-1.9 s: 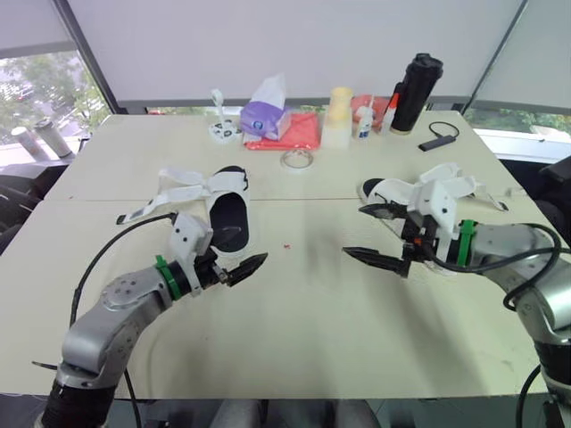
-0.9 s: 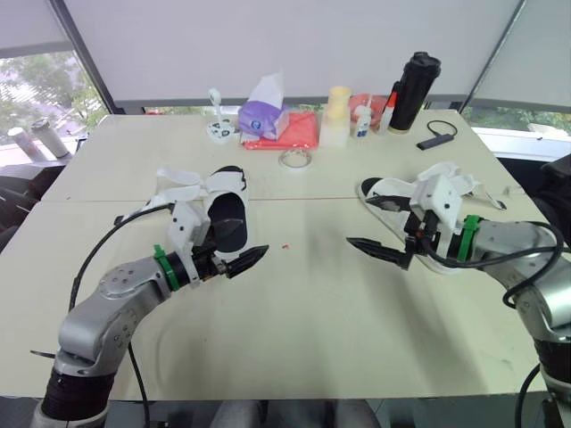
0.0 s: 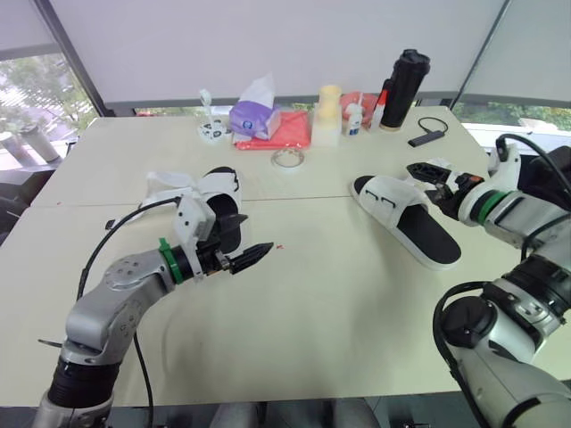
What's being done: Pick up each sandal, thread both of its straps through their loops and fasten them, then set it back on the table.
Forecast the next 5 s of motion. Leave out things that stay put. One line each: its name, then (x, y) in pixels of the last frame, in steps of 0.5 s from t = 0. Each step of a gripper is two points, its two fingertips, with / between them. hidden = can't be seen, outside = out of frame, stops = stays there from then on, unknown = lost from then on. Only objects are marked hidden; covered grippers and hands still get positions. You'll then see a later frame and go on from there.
white and black sandal: (406, 215) (401, 213) (398, 212) (398, 212) (394, 213) (372, 218) (355, 238) (343, 256) (340, 263) stops
left gripper: (248, 216)/(274, 243) (250, 216)/(276, 243) (250, 213)/(277, 240) (250, 214)/(277, 240) (250, 215)/(277, 241) (250, 216)/(277, 243) (249, 216)/(276, 244) (250, 216)/(277, 245) (252, 220)/(279, 249) (258, 231)/(275, 256) (268, 262)/(276, 271)
right gripper: (423, 192)/(406, 167) (399, 220)/(391, 190) (384, 210)/(386, 181) (378, 200)/(381, 183) (369, 196)/(371, 188) (346, 213)/(346, 207) (330, 243)/(329, 238) (319, 264)/(317, 259) (318, 269)/(314, 258) (347, 263)/(340, 259) (365, 217)/(346, 229)

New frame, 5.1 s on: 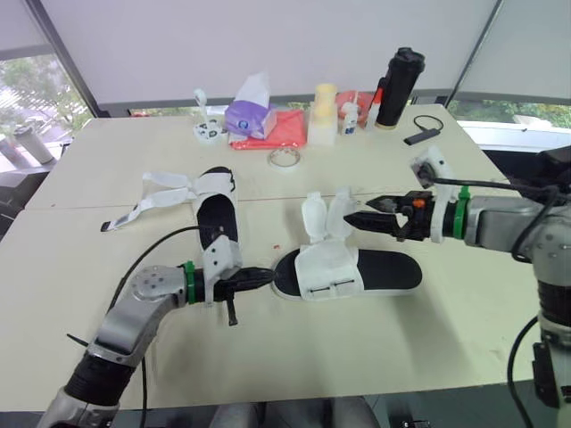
left gripper: (270, 270)/(277, 275) (290, 267)/(294, 272) (309, 269)/(311, 276) (310, 272)/(311, 277) stops
right gripper: (365, 203)/(343, 218) (359, 199)/(335, 214) (360, 195)/(335, 210) (356, 193)/(331, 205) (344, 195)/(328, 201) (331, 199)/(326, 195) (330, 184)/(321, 171) (330, 170)/(315, 147) (321, 158)/(313, 146) (315, 164)/(312, 162) (325, 258)/(322, 260)

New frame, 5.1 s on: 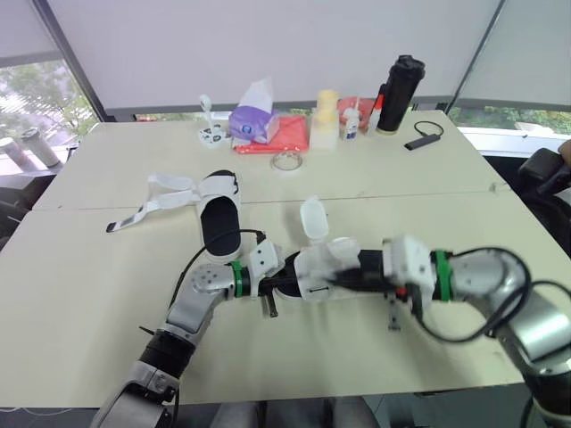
right gripper: (327, 277)/(324, 280) (332, 297)/(347, 344) (359, 314)/(371, 365) (361, 322)/(361, 359) (345, 332)/(336, 347) (359, 325)/(350, 334) (334, 332)/(325, 340) (332, 316)/(330, 317) (339, 246)/(337, 245) (343, 253)/(340, 252) (339, 254)/(336, 253)

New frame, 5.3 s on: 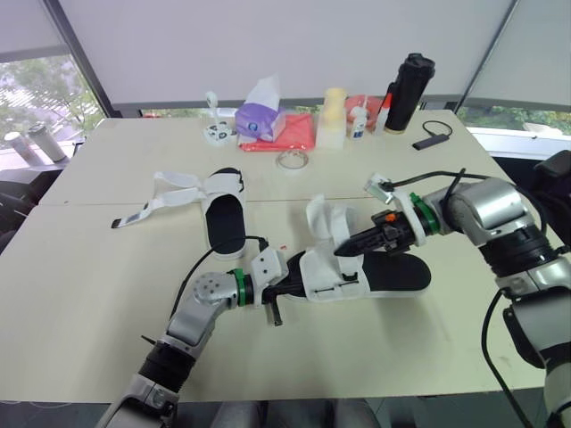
white and black sandal: (350, 268) (350, 268) (350, 268) (350, 268) (350, 268) (350, 269) (352, 270) (356, 276) (357, 276) (358, 279) (360, 284)
right gripper: (336, 254)/(334, 253) (335, 255)/(332, 255) (334, 257)/(331, 256) (333, 258)/(330, 257) (332, 259)/(329, 258) (339, 259)/(336, 258) (339, 261)/(336, 260) (341, 270)/(338, 270) (341, 268)/(339, 268) (342, 271)/(339, 271) (341, 284)/(339, 284)

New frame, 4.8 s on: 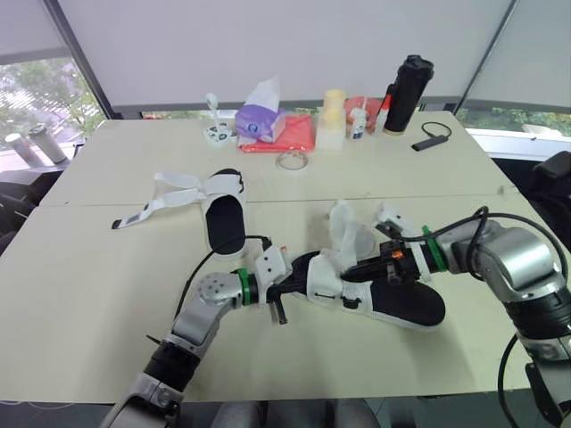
white and black sandal: (360, 284) (360, 284) (360, 284) (361, 284) (359, 280) (356, 276) (354, 274) (355, 274) stops
right gripper: (342, 277)/(339, 276) (343, 289)/(340, 290) (355, 275)/(349, 297) (375, 290)/(368, 320) (365, 301)/(357, 328) (348, 308)/(338, 329) (349, 300)/(328, 324) (342, 317)/(339, 320) (354, 362)/(352, 367) (364, 374)/(363, 380) (364, 311)/(362, 315)

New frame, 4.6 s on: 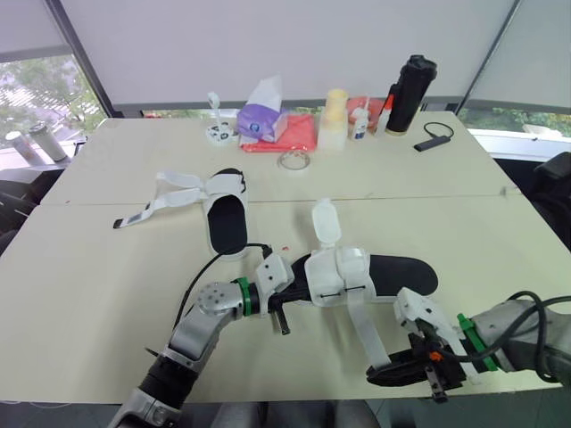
right gripper: (368, 373)/(367, 379) (363, 295)/(360, 299) (337, 257)/(335, 259) (340, 233)/(335, 236) (344, 210)/(335, 213) (352, 220)/(332, 229) (346, 227)/(332, 232) (346, 225)/(337, 228) (347, 223)/(342, 224) (349, 222)/(346, 221) (350, 233)/(348, 232)

